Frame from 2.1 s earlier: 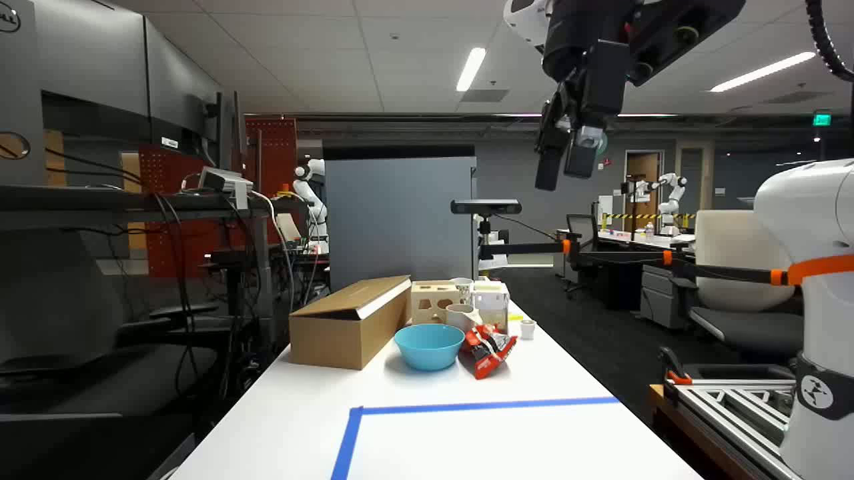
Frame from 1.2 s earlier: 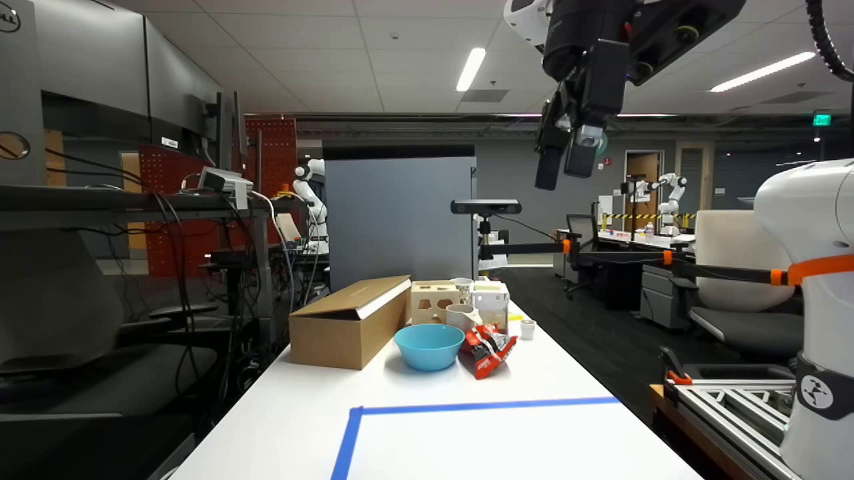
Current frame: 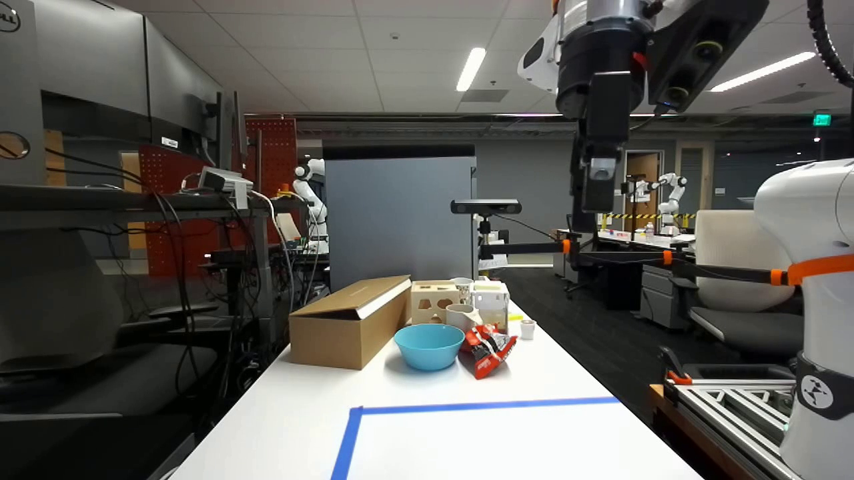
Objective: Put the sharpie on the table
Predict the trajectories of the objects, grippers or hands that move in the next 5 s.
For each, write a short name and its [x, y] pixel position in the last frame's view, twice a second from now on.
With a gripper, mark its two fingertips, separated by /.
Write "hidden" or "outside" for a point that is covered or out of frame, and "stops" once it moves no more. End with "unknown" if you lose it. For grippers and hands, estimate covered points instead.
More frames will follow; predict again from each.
gripper: [581, 233]/[595, 215] [662, 282]/[650, 265] [689, 304]/[639, 266] [701, 389]/[623, 355] [745, 467]/[666, 467] outside [813, 426]/[757, 450] [795, 434]/[729, 457] stops

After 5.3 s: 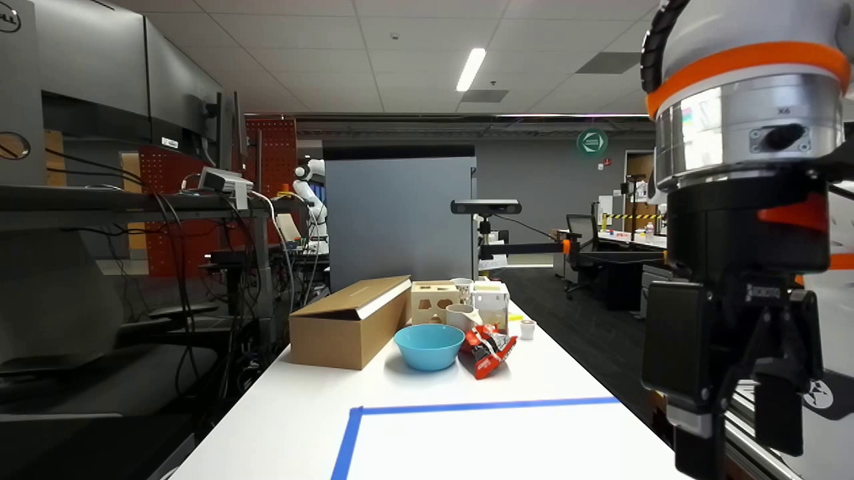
gripper: [772, 448]/[702, 477] [735, 472]/outside outside outside outside outside outside outside outside outside [631, 463]/[614, 467]

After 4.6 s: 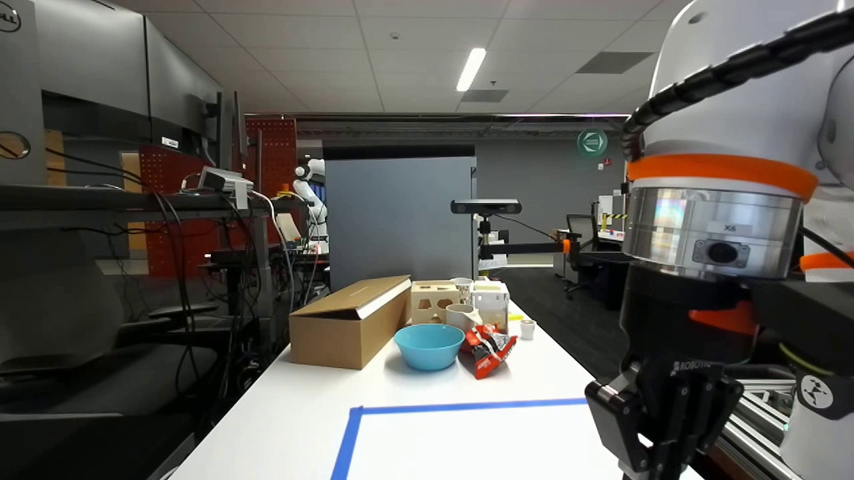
sharpie with orange cap: hidden [621, 472] [578, 466] [551, 469] hidden hidden hidden hidden hidden hidden hidden
gripper: outside [621, 456]/[604, 459] [572, 443]/[553, 444] [554, 462]/[536, 463] outside outside outside outside outside outside [498, 469]/[421, 466]

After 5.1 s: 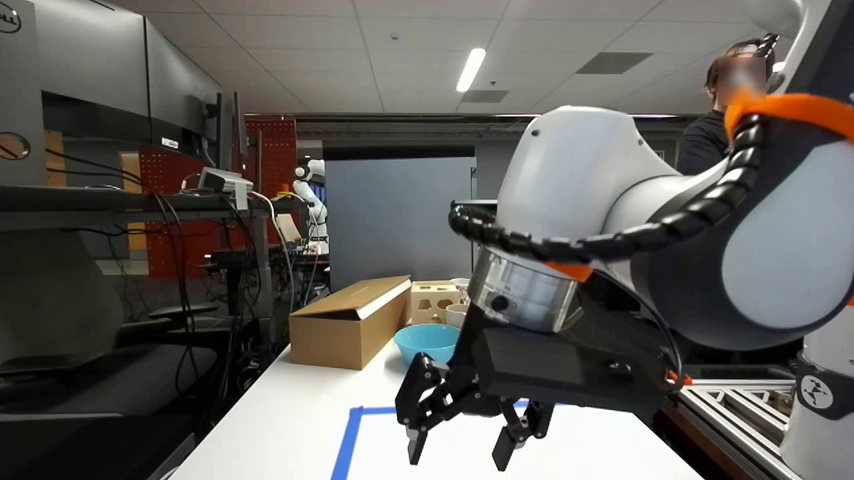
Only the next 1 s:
gripper: [497, 467]/[418, 463] [476, 429]/[374, 401] [468, 408]/[364, 373]

